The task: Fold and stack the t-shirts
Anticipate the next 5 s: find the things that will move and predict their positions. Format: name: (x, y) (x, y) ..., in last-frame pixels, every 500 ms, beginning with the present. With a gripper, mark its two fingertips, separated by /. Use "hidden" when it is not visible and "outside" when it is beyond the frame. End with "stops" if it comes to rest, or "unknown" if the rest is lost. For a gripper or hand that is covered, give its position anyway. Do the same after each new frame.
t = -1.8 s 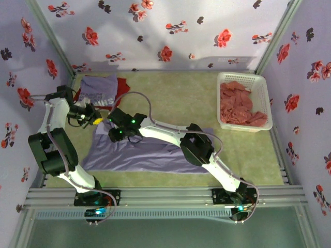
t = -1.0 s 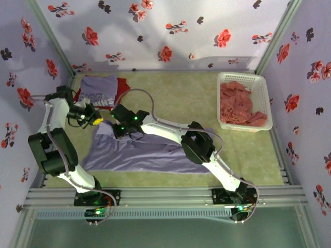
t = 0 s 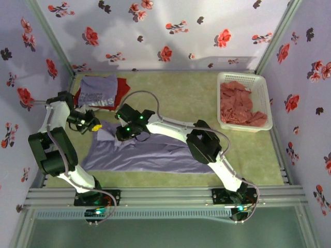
purple t-shirt: (150, 148) (150, 148) (150, 148) (150, 148) (150, 148) (150, 148) (150, 148) (150, 148) (152, 147) (167, 144) (177, 141)
robot's left gripper: (100, 127)/(101, 127) (100, 127)/(101, 126) (100, 127)/(101, 126) (100, 127)/(101, 126) (101, 132)/(101, 132) (93, 141)/(99, 135) (98, 145)/(100, 142) (110, 145)/(110, 145) (115, 140)/(116, 140) (127, 137)/(127, 136) (137, 135)/(137, 135)
robot's right gripper: (120, 138)/(122, 137) (117, 138)/(124, 136) (112, 136)/(117, 135) (116, 136)/(117, 136) (115, 142)/(116, 142) (117, 152)/(118, 152) (127, 157)/(133, 155) (148, 141)/(150, 141) (165, 140)/(166, 140) (182, 136)/(182, 136) (191, 138)/(191, 138)

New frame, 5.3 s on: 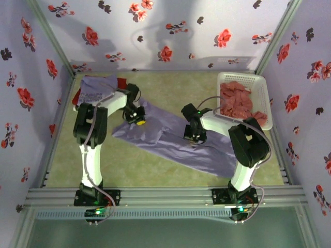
purple t-shirt: (181, 138) (183, 131) (183, 131) (181, 132) (182, 130) (186, 126) (186, 123) (176, 124) (176, 123) (175, 121) (167, 123)
robot's left gripper: (142, 123)/(143, 123) (152, 98)/(152, 97) (146, 116)/(147, 116) (137, 107)/(137, 107) (148, 116)/(148, 115) (160, 97)/(160, 96) (151, 85)/(152, 84) (144, 89)/(145, 89) (156, 105)/(156, 104) (157, 97)/(158, 97) (154, 100)/(155, 100)
robot's right gripper: (192, 140)/(193, 140) (194, 135)/(194, 135) (192, 150)/(192, 151) (164, 151)/(165, 151) (188, 143)/(189, 143) (200, 148)/(201, 148) (190, 150)/(191, 150) (163, 153)/(163, 153) (185, 144)/(186, 145) (184, 153)/(185, 153) (172, 157)/(172, 157)

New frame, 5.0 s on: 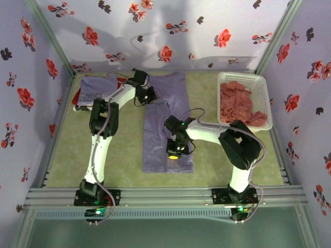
purple t-shirt: (167, 123) (167, 125) (167, 125) (167, 125) (167, 125) (166, 125) (166, 126) (166, 120) (166, 111) (165, 109) (165, 108)
robot's left gripper: (154, 100)/(155, 100) (150, 102)/(153, 100) (138, 142)/(144, 140) (137, 167)/(144, 165) (144, 172)/(149, 171) (151, 171)/(151, 171) (146, 176)/(146, 176) (149, 146)/(149, 146) (147, 114)/(147, 114) (143, 109)/(143, 109) (140, 105)/(146, 102)
robot's right gripper: (172, 157)/(172, 157) (172, 156)/(174, 157) (187, 159)/(197, 162) (188, 163)/(197, 167) (186, 166)/(195, 169) (189, 169)/(190, 170) (189, 175)/(190, 175) (189, 147)/(189, 147) (186, 118)/(187, 119) (185, 109)/(185, 109) (184, 102)/(193, 106)

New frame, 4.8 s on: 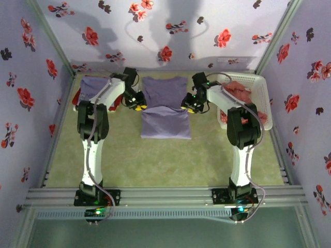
purple t-shirt: (165, 108) (165, 108) (165, 108) (165, 108) (165, 108) (167, 114) (166, 131) (164, 135) stops
robot's left gripper: (142, 109)/(145, 107) (140, 97)/(145, 94) (147, 108)/(147, 108) (149, 100)/(151, 99) (149, 116)/(152, 115) (152, 129)/(156, 127) (147, 154)/(154, 152) (135, 164)/(144, 162) (136, 172)/(145, 170) (140, 171)/(145, 170) (142, 171)/(142, 171)
robot's right gripper: (183, 108)/(188, 110) (181, 103)/(189, 107) (176, 108)/(178, 109) (182, 100)/(186, 102) (174, 116)/(179, 118) (173, 125)/(178, 128) (181, 144)/(188, 148) (188, 158)/(197, 162) (188, 165)/(196, 168) (188, 165)/(194, 167) (190, 168)/(191, 168)

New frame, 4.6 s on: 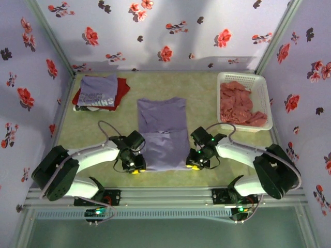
purple t-shirt: (164, 135) (164, 133) (165, 131) (165, 127) (165, 123) (164, 120) stops
robot's left gripper: (140, 171)/(144, 170) (141, 173)/(141, 173) (145, 158)/(146, 158) (144, 118)/(144, 118) (144, 111)/(144, 111) (140, 108)/(141, 108) (136, 104)/(140, 101) (142, 118)/(142, 118) (131, 110)/(139, 106) (136, 122)/(145, 119) (138, 123)/(146, 121)
robot's right gripper: (188, 165)/(192, 167) (191, 170)/(192, 170) (189, 159)/(189, 159) (189, 123)/(189, 123) (188, 110)/(189, 110) (183, 102)/(189, 105) (179, 93)/(186, 96) (176, 104)/(178, 106) (178, 91)/(184, 95) (181, 107)/(188, 110) (182, 107)/(188, 110)

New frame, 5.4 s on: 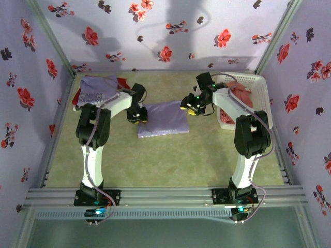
purple t-shirt: (162, 119) (170, 119) (146, 118) (138, 110) (133, 96) (122, 89) (119, 84) (115, 80) (110, 78) (105, 80) (99, 82)
robot's left gripper: (140, 123)/(145, 122) (147, 121)/(147, 121) (128, 108)/(128, 109) (123, 92)/(124, 92) (123, 76)/(124, 76) (111, 73)/(112, 73) (100, 71)/(100, 71) (100, 64)/(101, 64) (99, 62)/(100, 62) (89, 63)/(90, 63) (76, 74)/(76, 75)

